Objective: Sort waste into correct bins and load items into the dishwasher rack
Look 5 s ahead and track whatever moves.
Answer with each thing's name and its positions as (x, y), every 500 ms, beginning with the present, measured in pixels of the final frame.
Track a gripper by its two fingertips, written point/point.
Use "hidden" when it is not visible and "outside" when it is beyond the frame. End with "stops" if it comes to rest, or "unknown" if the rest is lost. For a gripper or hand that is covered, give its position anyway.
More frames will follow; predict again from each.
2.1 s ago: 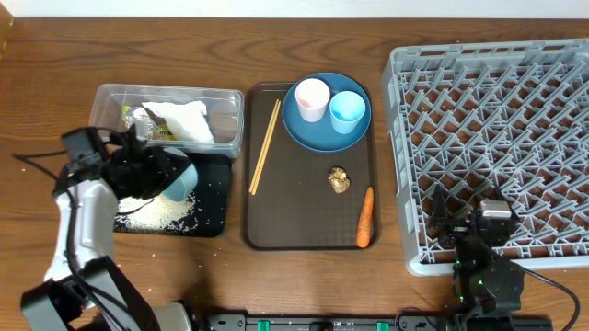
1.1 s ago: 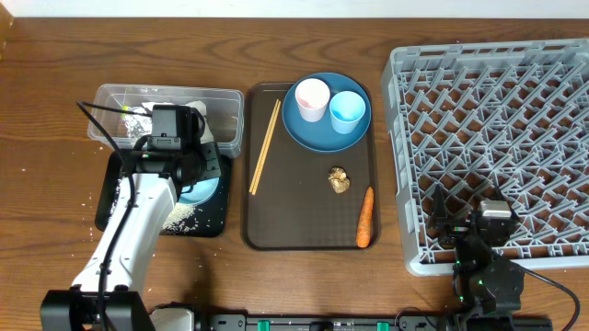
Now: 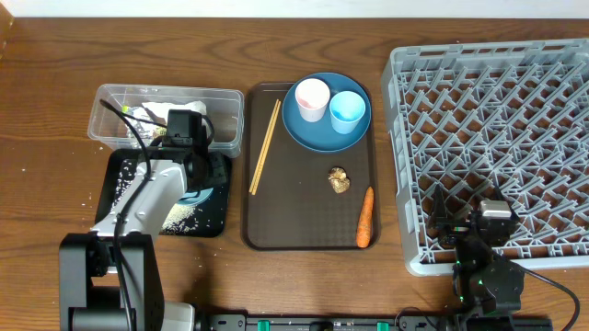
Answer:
light blue bowl: (190, 179) (190, 178) (183, 176) (169, 171) (149, 163) (130, 155) (103, 164) (129, 148) (206, 105) (269, 131) (278, 171)
robot's left gripper: (207, 178)/(216, 175) (209, 177)/(216, 175) (207, 168)/(208, 167) (181, 156)/(182, 156) (148, 144)/(148, 144) (126, 145)/(126, 145) (97, 152)/(96, 151) (122, 142)/(122, 142) (204, 81)/(204, 81) (284, 115)/(284, 115) (298, 177)/(299, 177)

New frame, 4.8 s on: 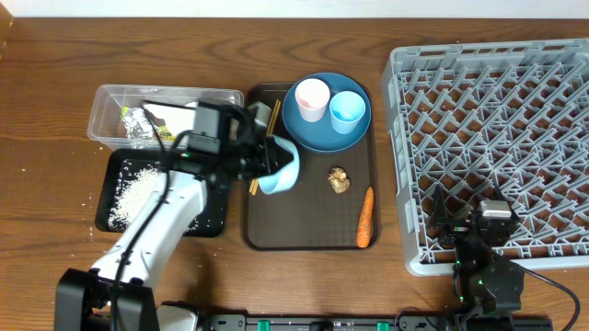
light blue bowl: (277, 165) (281, 179) (279, 177) stops
robot's left gripper: (291, 161)/(292, 161) (298, 184)/(301, 185) (287, 179)/(302, 184) (297, 167)/(316, 176) (333, 170)/(352, 182) (335, 175)/(354, 184) (330, 175)/(353, 186) (336, 174)/(348, 180) (339, 174)/(347, 178) (330, 159)/(332, 160) (233, 143)/(235, 143)

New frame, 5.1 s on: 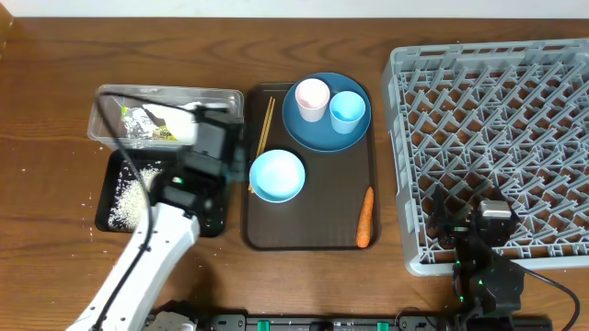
robot's left gripper: (214, 148)/(215, 148) (143, 164)/(144, 163) (136, 177)/(138, 175) (126, 184)/(147, 168) (180, 145)/(208, 134) (300, 157)/(326, 171) (343, 188)/(364, 206) (354, 199)/(373, 217) (357, 203)/(375, 223) (357, 208)/(373, 225) (353, 200)/(371, 221)

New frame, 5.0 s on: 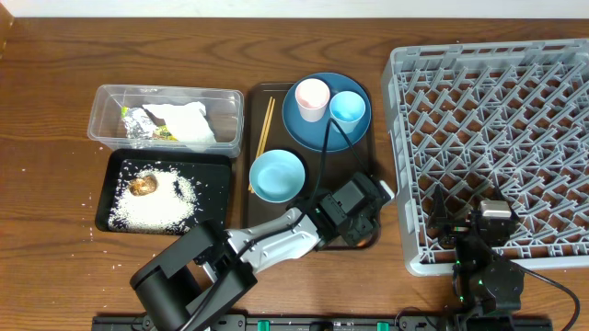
carrot: (364, 217) hidden hidden (351, 215) hidden hidden hidden hidden hidden hidden hidden
robot's left gripper: (353, 200)/(371, 221) (339, 185)/(357, 207) (332, 185)/(360, 213) (332, 188)/(362, 214) (341, 195)/(355, 208) (340, 197)/(354, 208) (344, 199)/(351, 205) (339, 199)/(346, 205) (340, 201)/(349, 209) stops

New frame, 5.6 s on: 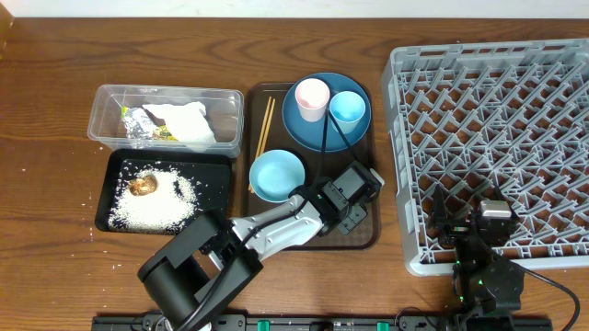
carrot: hidden hidden hidden (176, 169) (188, 171) (186, 171) (184, 169) (189, 165) hidden hidden hidden
robot's left gripper: (348, 201)/(350, 204) (335, 165)/(339, 168) (178, 149)/(183, 147) (157, 165)/(160, 161) (183, 169)/(185, 165) (178, 170)/(180, 166) (171, 175)/(175, 164) (166, 167)/(171, 155) (182, 143)/(195, 136) (208, 150)/(222, 145) (208, 147)/(222, 143)

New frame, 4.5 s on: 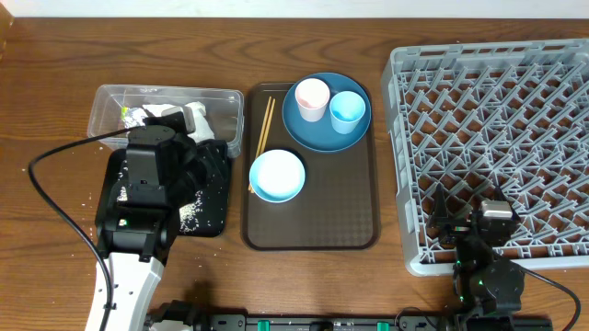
pink cup: (312, 99) (312, 99) (312, 99) (312, 99) (312, 99) (312, 99) (312, 99) (313, 102) (305, 90) (296, 74) (286, 57)
robot's left gripper: (208, 150)/(222, 145) (208, 147)/(222, 143) (222, 111)/(236, 108) (269, 79)/(292, 75) (286, 82)/(310, 79) (286, 94)/(309, 92) (286, 98)/(303, 97) (291, 97)/(298, 97) (294, 97)/(295, 96) (261, 69)/(262, 69) (259, 51)/(259, 51)
robot's right gripper: (440, 185)/(492, 187) (440, 181)/(495, 179) (433, 134)/(491, 121) (408, 152)/(455, 140) (406, 153)/(451, 145) (404, 154)/(449, 146) (404, 154)/(449, 147) (404, 154)/(449, 147) (404, 154)/(449, 147) (407, 154)/(454, 147) (379, 160)/(410, 130)

